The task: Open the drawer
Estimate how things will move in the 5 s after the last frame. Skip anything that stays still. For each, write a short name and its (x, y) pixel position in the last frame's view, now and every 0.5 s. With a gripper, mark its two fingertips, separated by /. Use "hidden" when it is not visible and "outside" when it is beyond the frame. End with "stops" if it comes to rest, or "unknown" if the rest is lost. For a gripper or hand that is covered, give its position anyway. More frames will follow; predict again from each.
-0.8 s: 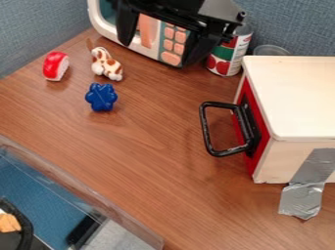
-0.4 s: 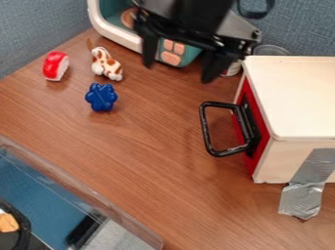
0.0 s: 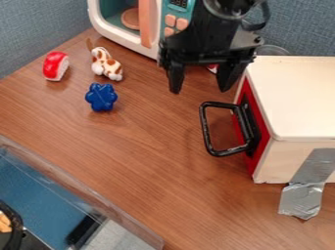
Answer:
wooden drawer with red front and black handle: (291, 128) (291, 128) (291, 128) (287, 128) (280, 129) (273, 129) (261, 129) (241, 129) (221, 129) (216, 129) (211, 129)
black robot gripper: (175, 93)/(224, 91) (176, 110)/(223, 105) (177, 127)/(223, 119) (177, 136)/(215, 129) (175, 139)/(203, 135) (174, 143)/(191, 142) (165, 144)/(175, 145) (145, 142)/(155, 143) (125, 139)/(135, 141) (109, 124)/(136, 125) (94, 108)/(137, 110)

